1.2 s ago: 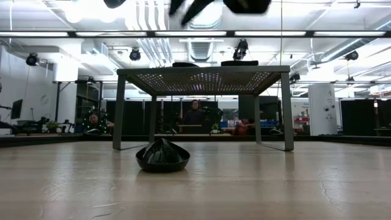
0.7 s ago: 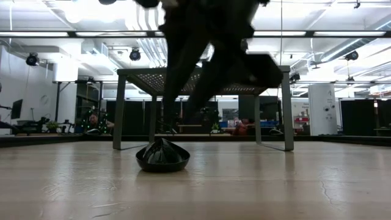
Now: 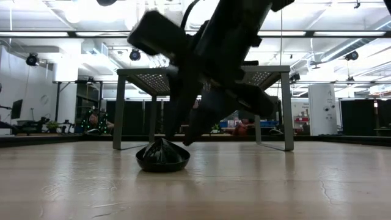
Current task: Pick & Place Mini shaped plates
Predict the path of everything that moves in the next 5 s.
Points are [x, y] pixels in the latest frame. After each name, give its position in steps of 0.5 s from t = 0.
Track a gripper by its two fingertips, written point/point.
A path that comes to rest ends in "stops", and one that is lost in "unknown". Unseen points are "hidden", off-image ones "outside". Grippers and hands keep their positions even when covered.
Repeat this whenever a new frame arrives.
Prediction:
black shell-shaped mini plate: [162, 156] [162, 156] [138, 128] [123, 101] [148, 81] [172, 61] [186, 53] [185, 62] stops
robot's right gripper: [169, 135]/[183, 141] [162, 142]/[177, 148] [171, 151]/[172, 152] [132, 87]/[132, 87] [169, 30]/[169, 30] [194, 39]/[194, 39] [196, 51]/[196, 51] [198, 60]/[198, 60] [193, 58]/[204, 61] [191, 11]/[192, 11] outside

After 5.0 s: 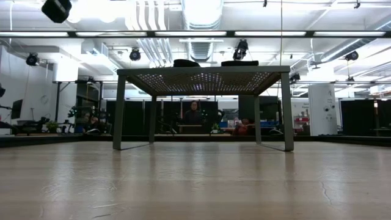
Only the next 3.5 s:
robot's left gripper: outside [84, 15]/[84, 15] [100, 47]/[100, 47] [103, 66]/[103, 66] [105, 74]/[105, 74] stops
robot's right gripper: outside [274, 3]/[274, 3] [305, 28]/[305, 29] [307, 59]/[307, 59] [307, 69]/[307, 69] stops

